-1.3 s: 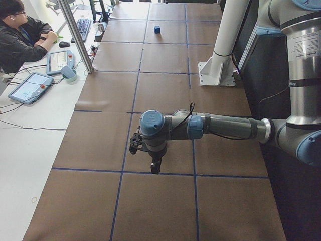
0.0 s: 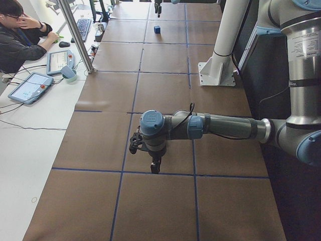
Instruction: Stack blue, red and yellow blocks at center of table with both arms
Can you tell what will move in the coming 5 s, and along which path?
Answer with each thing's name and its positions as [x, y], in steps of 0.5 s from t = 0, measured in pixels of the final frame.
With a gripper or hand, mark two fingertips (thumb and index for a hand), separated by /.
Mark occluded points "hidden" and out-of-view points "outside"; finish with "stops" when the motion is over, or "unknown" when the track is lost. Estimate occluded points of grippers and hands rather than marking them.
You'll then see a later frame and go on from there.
blue block: [157, 30] [157, 30] [157, 30] [157, 30] [157, 30] [153, 34] [150, 42] [149, 55] [151, 61] [154, 67] [155, 70]
hand on the left: [21, 18]/[17, 18] [23, 14]/[19, 13] [24, 11]/[21, 7] [26, 7]/[23, 2] [23, 8]/[19, 2] [23, 7]/[19, 2] [24, 8]/[19, 3] [25, 11]/[21, 6] stops
robot's right gripper: [159, 17]/[157, 13] [159, 25]/[157, 21] [160, 30]/[157, 25] [157, 32]/[155, 28] [156, 32]/[155, 30] [153, 33]/[152, 30] [146, 42]/[146, 40] [146, 60]/[147, 57] [151, 74]/[152, 69] stops

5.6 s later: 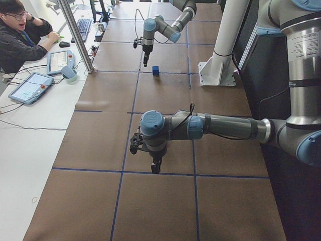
red block: hidden hidden hidden hidden [148, 119] [148, 119] [148, 119] [148, 119] [148, 115] [146, 104] [148, 85]
hand on the left: [25, 16]/[22, 13] [23, 16]/[21, 13] [22, 15]/[19, 12] [22, 14]/[19, 11] [26, 18]/[24, 17] [35, 29]/[36, 33] [44, 40]/[47, 49] stops
robot's left gripper: [158, 170]/[162, 153] [158, 169]/[162, 151] [147, 159]/[153, 143] [135, 151]/[144, 136] [141, 142]/[147, 128] [147, 128]/[149, 116] [150, 122]/[150, 111] [151, 125]/[151, 114] [151, 124]/[151, 116] [149, 111]/[149, 104] [149, 86]/[149, 80]
robot's right gripper: [146, 68]/[148, 61] [135, 49]/[136, 43] [135, 27]/[135, 21] [149, 9]/[147, 4] [162, 0]/outside outside stops

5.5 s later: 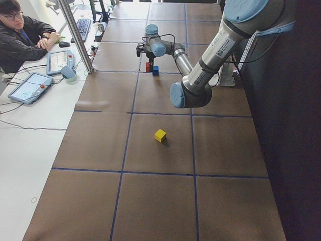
hand on the left: [44, 40]/[47, 49] [44, 40]/[47, 49] [44, 40]/[47, 49] [35, 37]/[36, 41] [26, 35]/[25, 34] [21, 33]/[19, 29] [22, 32]/[20, 28] [23, 31]/[22, 26] stops
robot's left gripper: [152, 71]/[152, 66] [157, 68]/[156, 64] [157, 69]/[157, 64] [158, 70]/[157, 65] [157, 67]/[157, 60] [153, 74]/[155, 66] [150, 103]/[156, 94] [158, 132]/[165, 121] [158, 139]/[165, 127] [156, 142]/[163, 131] [156, 143]/[162, 131]

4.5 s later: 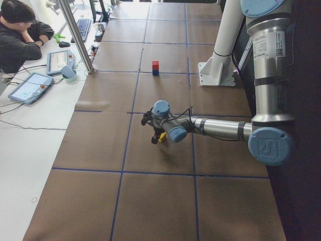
yellow block: [160, 136] [160, 136] [159, 136] [158, 111] [157, 87] [156, 69] [155, 60] stops
robot's left gripper: [156, 142]/[163, 131] [156, 143]/[162, 131] [157, 140]/[161, 133] [155, 130]/[158, 124] [152, 93]/[154, 88] [154, 68]/[155, 63] [153, 61]/[153, 57] stops

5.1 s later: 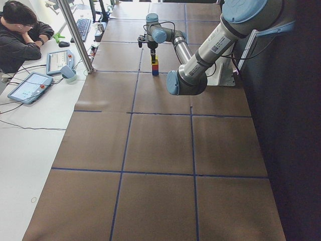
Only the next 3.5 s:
robot's left gripper: [154, 63]/[153, 59] [154, 62]/[153, 54] [153, 64]/[154, 56] [138, 89]/[143, 80] [129, 133]/[137, 120] [144, 165]/[150, 148] [152, 173]/[157, 156] [152, 172]/[157, 155]

